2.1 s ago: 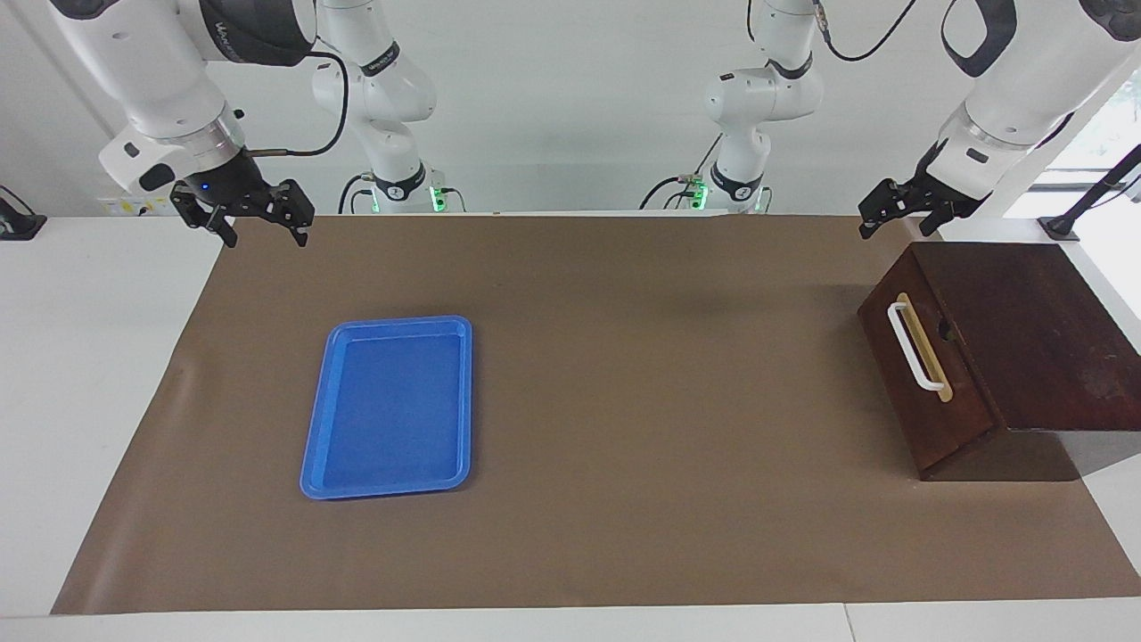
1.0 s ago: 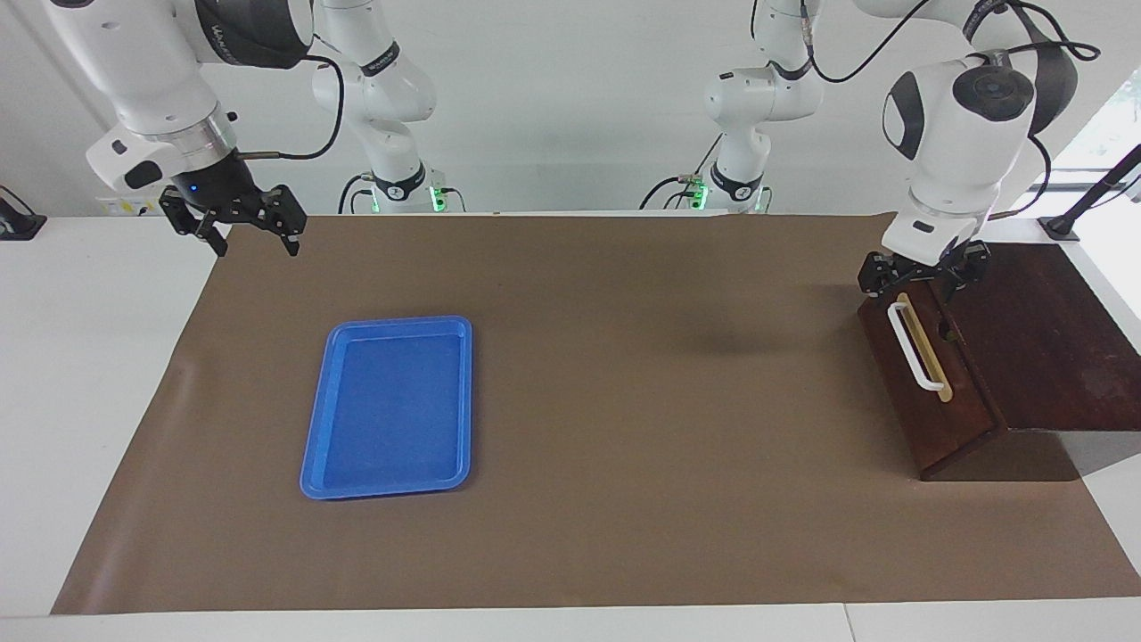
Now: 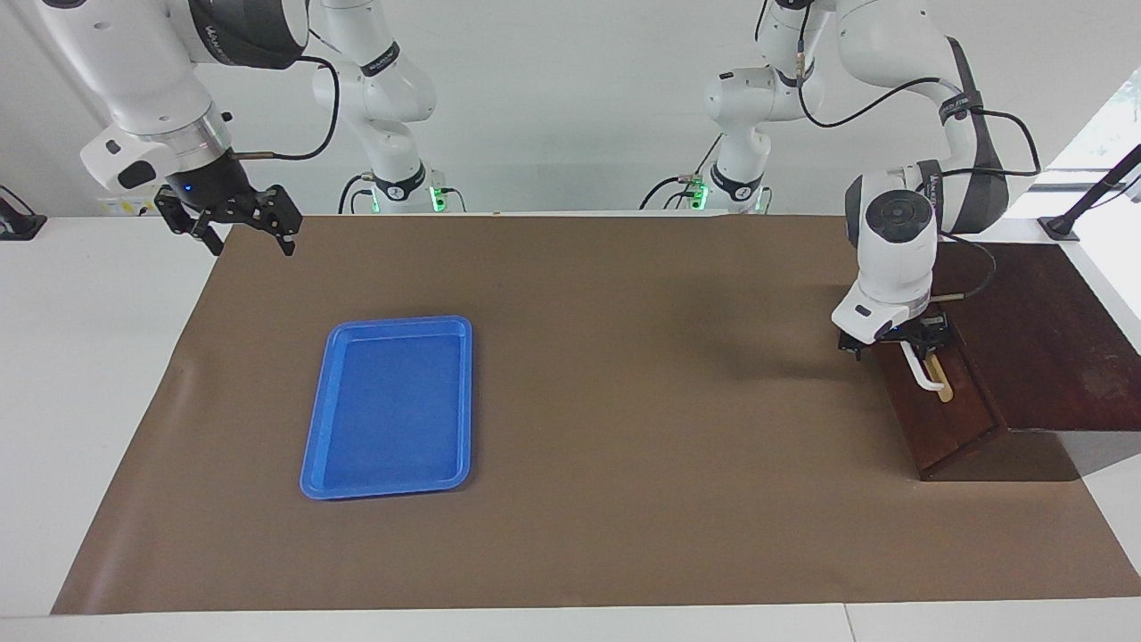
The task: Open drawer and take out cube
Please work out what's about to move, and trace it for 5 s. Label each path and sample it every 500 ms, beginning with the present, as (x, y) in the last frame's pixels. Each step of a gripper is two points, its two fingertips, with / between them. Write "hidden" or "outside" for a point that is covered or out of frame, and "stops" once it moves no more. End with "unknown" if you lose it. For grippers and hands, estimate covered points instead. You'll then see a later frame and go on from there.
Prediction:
yellow cube: hidden hidden (888, 332) (877, 333) (876, 333) (874, 332) (877, 329) (797, 311) (682, 295) (601, 294) (590, 305)
wooden drawer with white handle: (972, 353) (972, 353) (907, 353) (897, 353) stops
robot's left gripper: (863, 358)/(922, 355) (824, 371)/(881, 364) (769, 371)/(825, 364) (836, 344)/(891, 324) (894, 362)/(924, 329) (875, 355)/(899, 323) (890, 349)/(903, 329) (827, 319)/(836, 294) (684, 314)/(681, 288) (614, 306)/(605, 283) (610, 316)/(597, 294)
robot's right gripper: (220, 250)/(287, 251) (220, 250)/(286, 251) (222, 250)/(288, 250) (220, 249)/(286, 249) (219, 249)/(284, 249) (213, 248)/(278, 249) (218, 248)/(282, 251) (324, 263)/(368, 281) (458, 305)/(482, 340) (537, 320)/(551, 360) (569, 315)/(586, 354)

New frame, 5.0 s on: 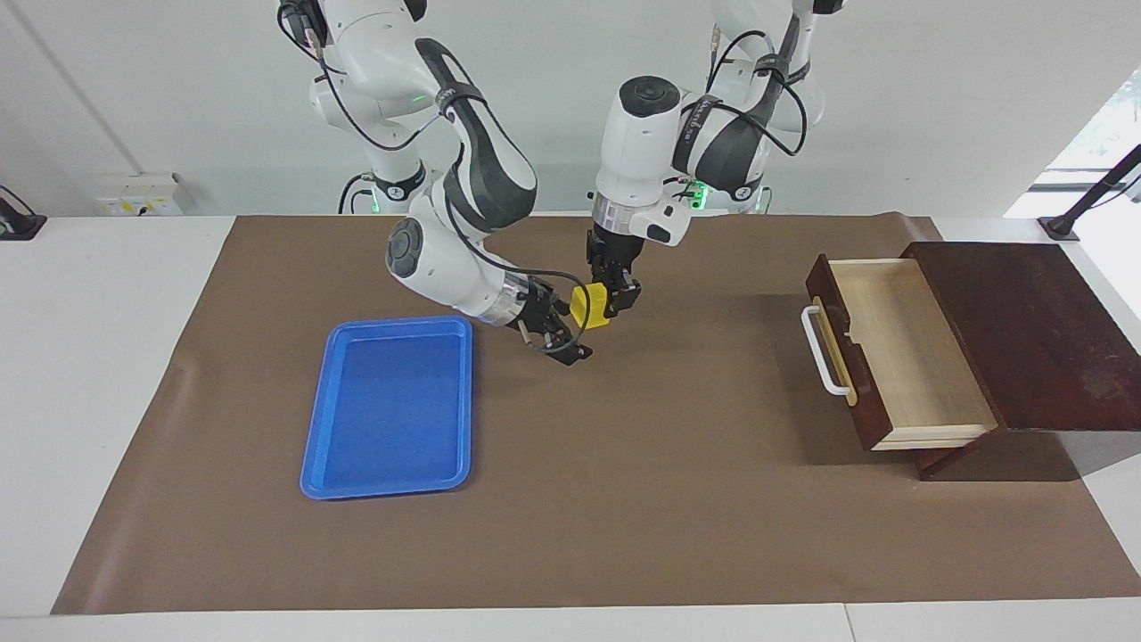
yellow cube: (590, 305) (588, 307) (588, 305) (587, 302) (587, 301) (555, 313) (474, 337) (433, 367) (413, 405) (426, 427) (436, 431)
wooden drawer with white handle: (897, 353) (897, 353) (897, 353) (897, 353) (897, 353) (897, 353) (897, 353) (922, 353) (960, 353) (972, 353) (972, 353)
robot's left gripper: (610, 317)/(597, 295) (608, 319)/(596, 297) (607, 318)/(595, 296) (606, 315)/(594, 293) (606, 314)/(594, 292) (669, 335)/(650, 296) (798, 367)/(785, 322) (871, 367)/(861, 322) (941, 360)/(929, 317) (932, 360)/(924, 316) (867, 286)/(889, 247)
robot's right gripper: (569, 315)/(587, 354) (571, 295)/(590, 331) (569, 292)/(588, 328) (576, 304)/(587, 326) (576, 304)/(587, 325) (566, 301)/(576, 322) (450, 340)/(451, 366) (406, 354)/(405, 380) (403, 402)/(400, 429) (433, 429)/(428, 457) (437, 426)/(434, 453)

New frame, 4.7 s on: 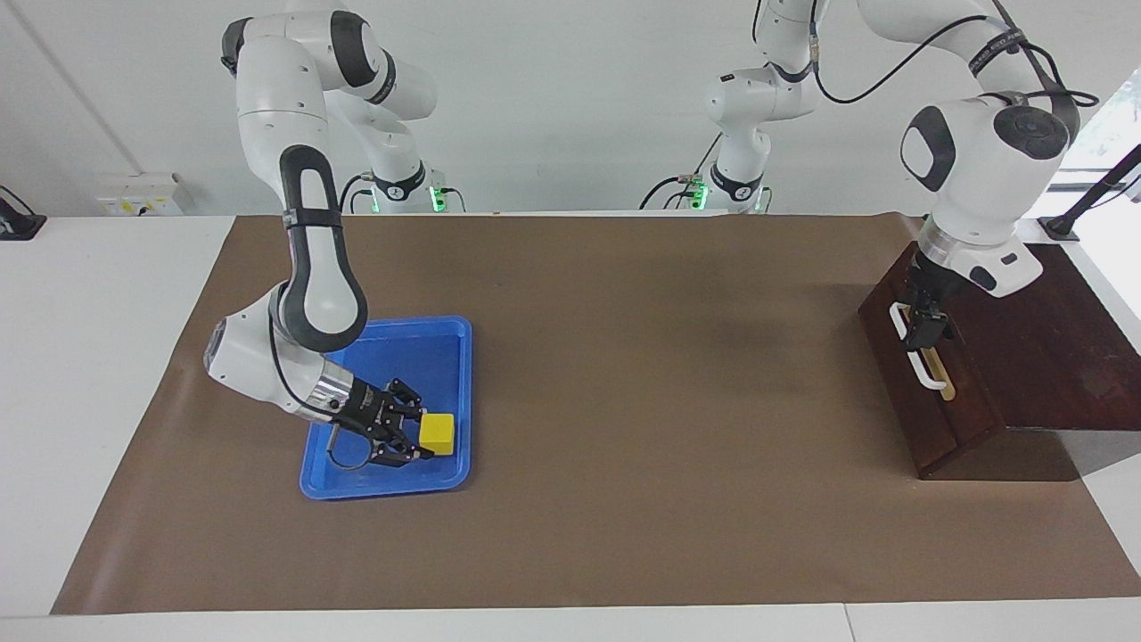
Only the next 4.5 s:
robot's left gripper: (913, 350)/(910, 307) (859, 260)/(892, 226) (844, 245)/(892, 229) (842, 238)/(896, 229) (834, 234)/(890, 230) (827, 233)/(883, 231) (836, 244)/(894, 240) stops
robot's right gripper: (435, 428)/(431, 456) (438, 425)/(434, 452) (435, 419)/(432, 449) (429, 411)/(424, 455) (413, 388)/(412, 432) (331, 337)/(360, 362) (253, 300)/(315, 300) (240, 239)/(305, 235) (237, 242)/(301, 239) (231, 241)/(295, 240)

